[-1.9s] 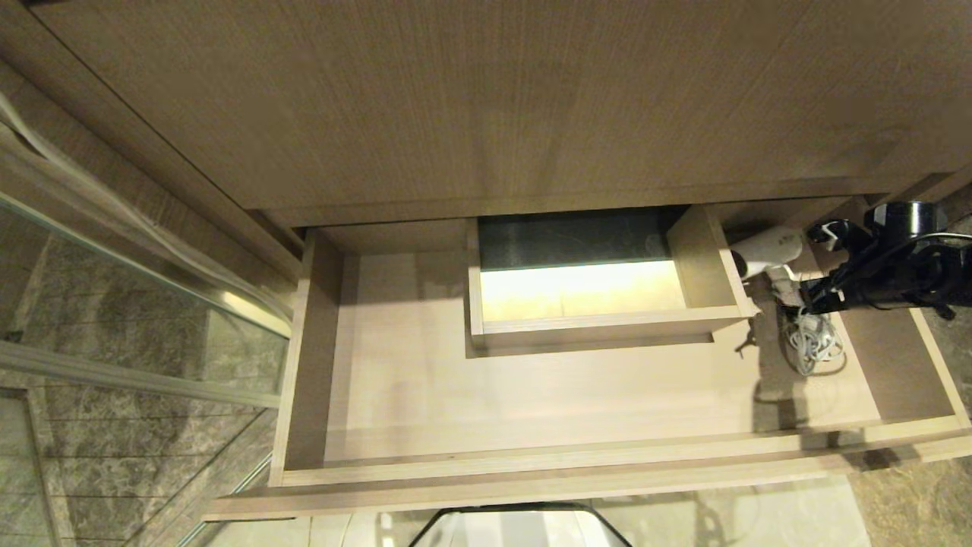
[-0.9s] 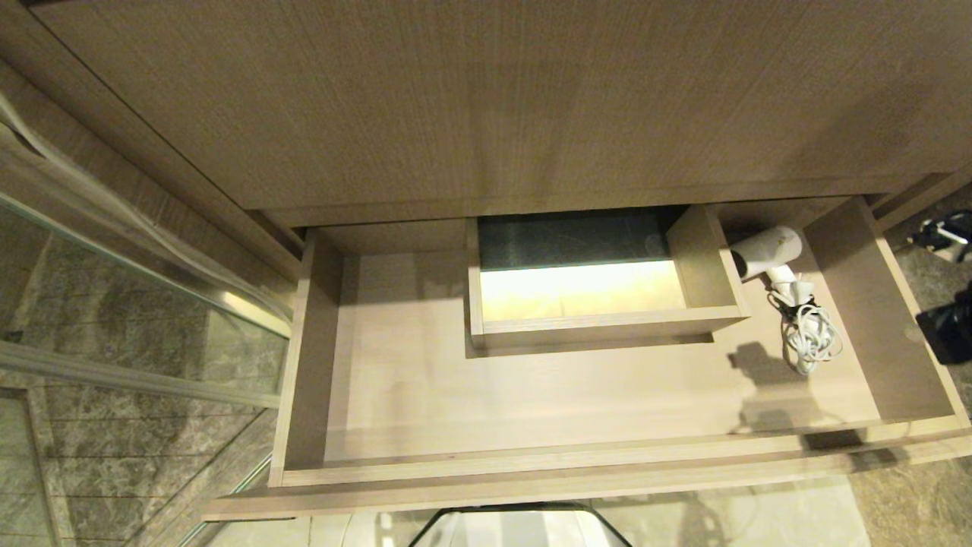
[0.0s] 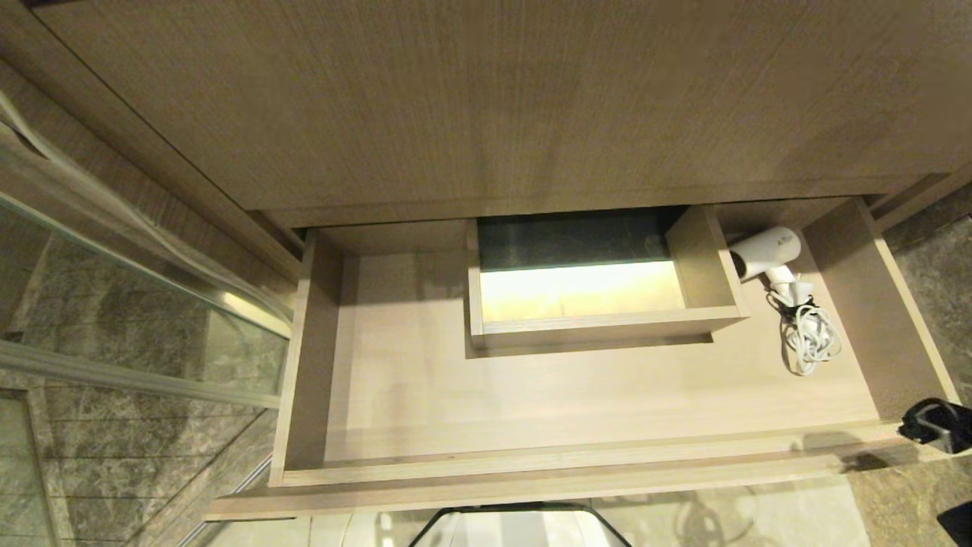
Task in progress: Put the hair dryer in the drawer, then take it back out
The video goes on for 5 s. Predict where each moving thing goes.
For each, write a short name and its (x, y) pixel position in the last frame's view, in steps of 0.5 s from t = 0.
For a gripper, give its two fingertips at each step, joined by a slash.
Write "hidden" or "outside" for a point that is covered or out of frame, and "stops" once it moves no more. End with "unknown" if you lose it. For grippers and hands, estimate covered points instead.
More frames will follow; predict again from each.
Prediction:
white hair dryer: (784, 283) (783, 280) (765, 246) hidden hidden hidden hidden hidden hidden hidden hidden
light wooden drawer: (598, 357) (598, 354) (589, 310) (586, 238) stops
robot's right gripper: outside (901, 482)/(903, 482) (852, 397)/(854, 397) (828, 318)/(830, 317) (853, 365)/(855, 365) (841, 331)/(843, 330) (783, 347)/(785, 344) (715, 357)/(723, 306) (685, 320)/(683, 249) (667, 296)/(669, 222) (653, 280)/(667, 207)

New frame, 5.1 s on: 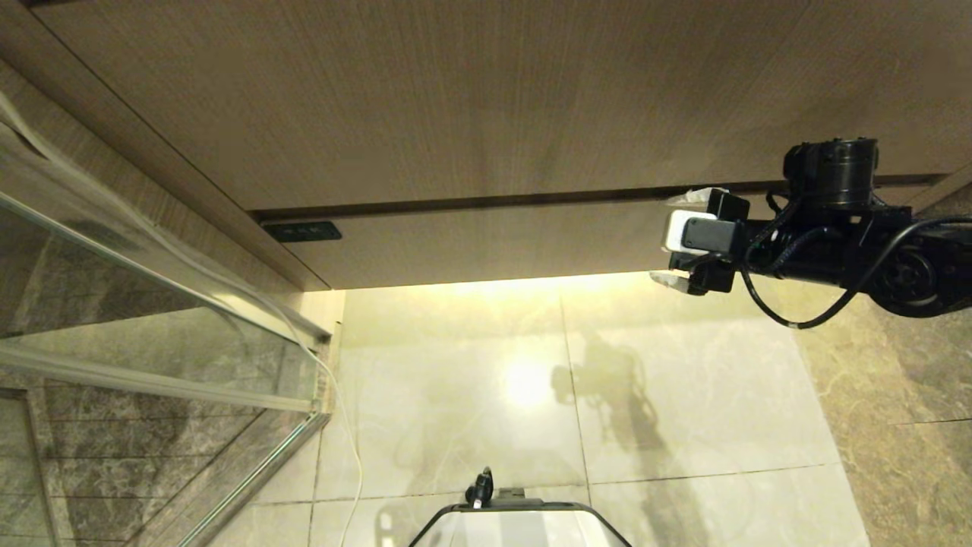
white hair dryer: hidden hidden hidden hidden hidden hidden (759, 229) (763, 238) (766, 245) (770, 253) (775, 263)
light wooden drawer: (586, 231) (586, 231) (586, 231) (586, 231) (586, 234) (587, 254) (588, 289) (589, 301) (590, 308) (592, 320) (595, 334)
robot's right gripper: (650, 279)/(665, 206) (635, 271)/(650, 200) (624, 260)/(641, 192) (618, 262)/(635, 196) (622, 281)/(638, 216) (646, 320)/(657, 254) (671, 380)/(680, 311) (768, 477)/(780, 388) (857, 498)/(908, 410) (879, 363)/(953, 306) (851, 288)/(930, 259)

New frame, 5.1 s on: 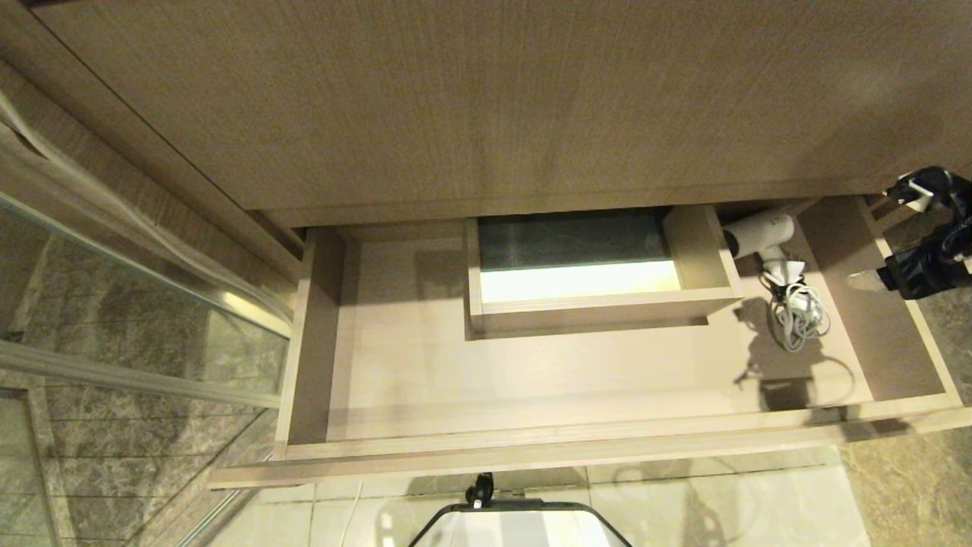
white hair dryer: (776, 266) (778, 267) (778, 267) (778, 267) (778, 267) (778, 267) (779, 268) (783, 270) (829, 257) (885, 240) (941, 253)
robot's right gripper: (853, 287)/(922, 262) (866, 289)/(869, 288) (835, 282)/(853, 276) (803, 295)/(846, 280) (773, 293)/(822, 280) (760, 302)/(810, 289) (770, 303)/(797, 296) (780, 300)/(806, 293) (818, 272)/(849, 263) (923, 267)/(966, 249) outside

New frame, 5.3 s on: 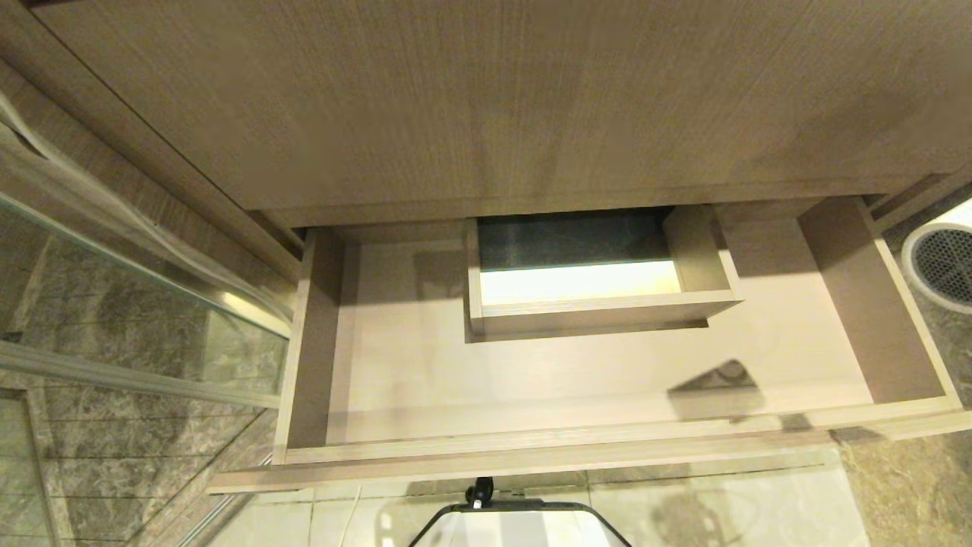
white hair dryer: (970, 264) hidden hidden hidden hidden hidden hidden hidden hidden (903, 119) (901, 115)
light wooden drawer: (595, 340) (590, 343) (585, 349) (581, 356) (577, 364) (576, 373) (580, 406) (582, 416) (584, 426) stops
robot's right gripper: outside outside outside outside outside outside outside outside outside outside (958, 159)/outside

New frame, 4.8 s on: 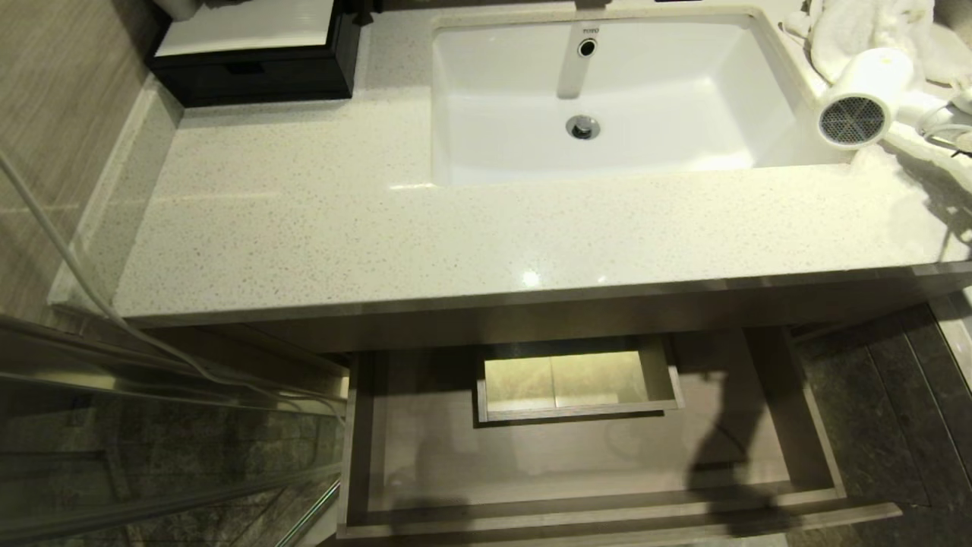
white hair dryer: (899, 111) (904, 122) (904, 122) (895, 111) (887, 100) (873, 80) (850, 43) (840, 15) hidden hidden hidden
light wooden drawer: (585, 433) (585, 433) (585, 433) (583, 422) (581, 410) (579, 390) (574, 351) (571, 325) (574, 314) (579, 307) (585, 302)
robot's right gripper: (967, 140)/outside (952, 167)/outside outside outside outside outside outside outside outside outside outside

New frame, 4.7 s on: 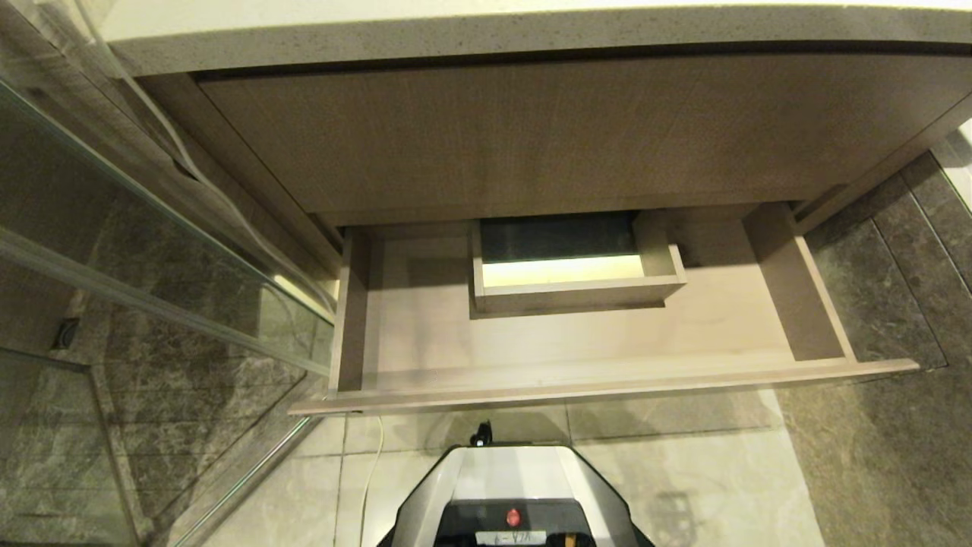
light wooden drawer: (582, 304) (588, 302) (592, 318) (595, 334) (595, 339) (595, 340) (595, 338) (588, 293) (586, 246) (586, 232) (586, 231)
robot's right gripper: outside outside outside outside outside (963, 481)/(964, 480) (933, 450)/(935, 449) (906, 372)/(908, 372) (878, 296)/(880, 296) (910, 324)/(912, 323) (970, 433)/outside

